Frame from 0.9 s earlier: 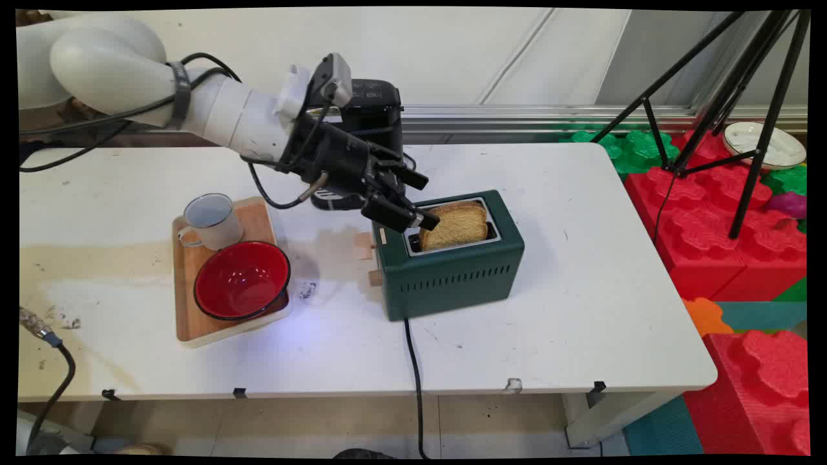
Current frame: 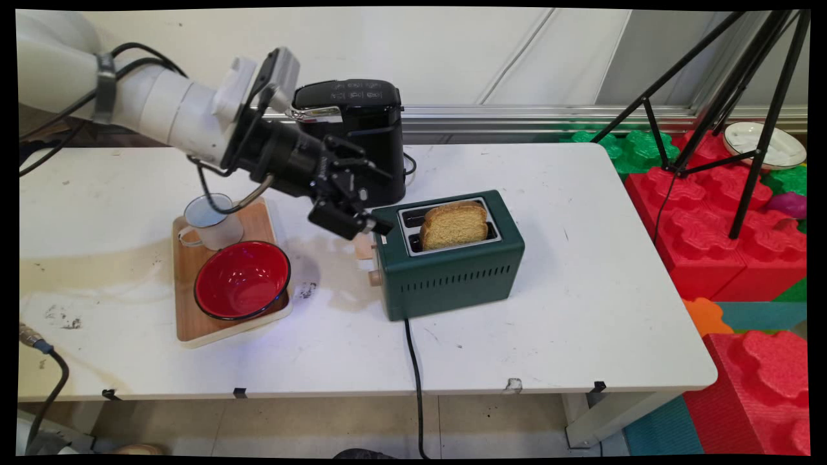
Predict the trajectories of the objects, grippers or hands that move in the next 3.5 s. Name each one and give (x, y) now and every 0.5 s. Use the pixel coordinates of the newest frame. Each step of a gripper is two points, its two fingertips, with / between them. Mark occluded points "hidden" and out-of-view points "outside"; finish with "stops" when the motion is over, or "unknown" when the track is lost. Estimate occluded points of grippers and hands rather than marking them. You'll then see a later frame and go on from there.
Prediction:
slice of bread: (454, 232) (454, 232) (454, 232) (454, 232) (454, 232) (453, 238) (453, 245) (452, 252)
beige toaster lever: (364, 245) (364, 245) (364, 245) (364, 245) (364, 245) (366, 253) (367, 262) (368, 270)
black robot gripper: (388, 229)/(389, 178) (363, 243)/(365, 195) (350, 245)/(353, 212) (356, 241)/(358, 220) (361, 236)/(364, 229) (363, 244)/(366, 239) (364, 255)/(367, 250) (366, 265)/(368, 260)

